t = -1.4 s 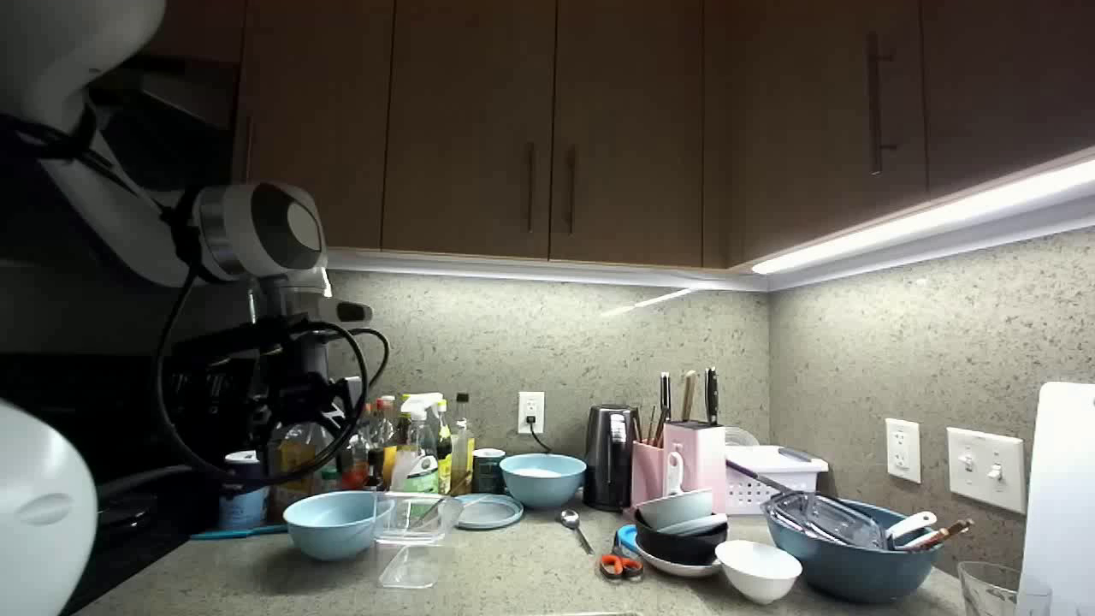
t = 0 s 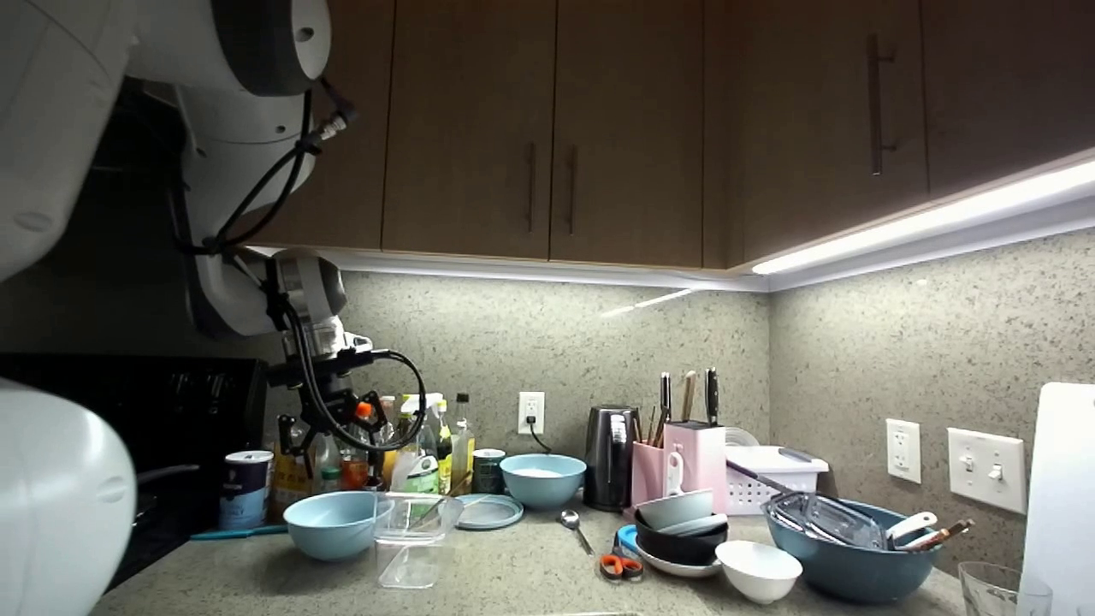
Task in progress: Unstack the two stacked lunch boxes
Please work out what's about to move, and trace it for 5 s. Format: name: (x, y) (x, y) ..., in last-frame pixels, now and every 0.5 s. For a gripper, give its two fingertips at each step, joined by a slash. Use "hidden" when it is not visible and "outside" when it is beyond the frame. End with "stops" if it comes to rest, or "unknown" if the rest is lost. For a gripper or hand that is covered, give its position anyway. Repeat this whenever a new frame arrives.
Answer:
clear plastic lunch box: (417, 518) (417, 518) (417, 518) (417, 518) (421, 517) (426, 495) (438, 478) (458, 479) (478, 480) (509, 494) (527, 504)
robot gripper: (310, 477)/(356, 471) (336, 489)/(379, 481) (356, 503)/(397, 494) (358, 522)/(399, 511) (373, 519)/(390, 514) (383, 498)/(390, 495) (394, 484)/(401, 481) (411, 487)/(418, 484) (429, 491)/(435, 487) (464, 505)/(471, 501) (486, 514)/(493, 511)

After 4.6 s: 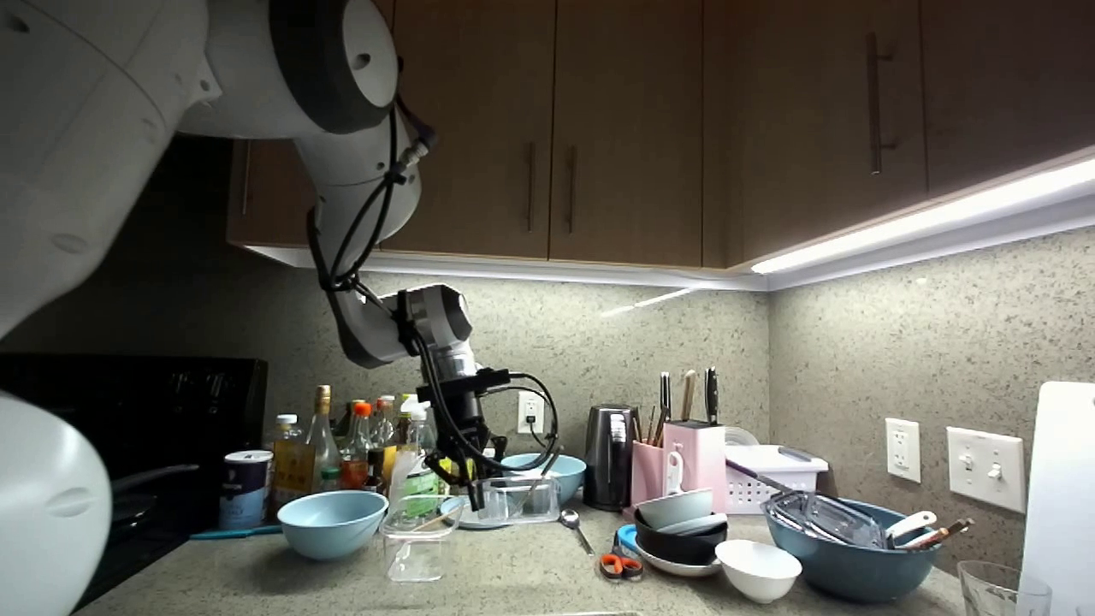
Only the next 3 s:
clear plastic lunch box: (517, 500) (529, 506) (539, 524) (534, 530) (528, 538) (521, 547) (517, 553)
robot gripper: (476, 510)/(482, 506) (488, 516)/(495, 513) (500, 534)/(506, 530) (503, 539)/(510, 535) (493, 545)/(506, 541) (483, 551)/(501, 547) (476, 556)/(498, 551)

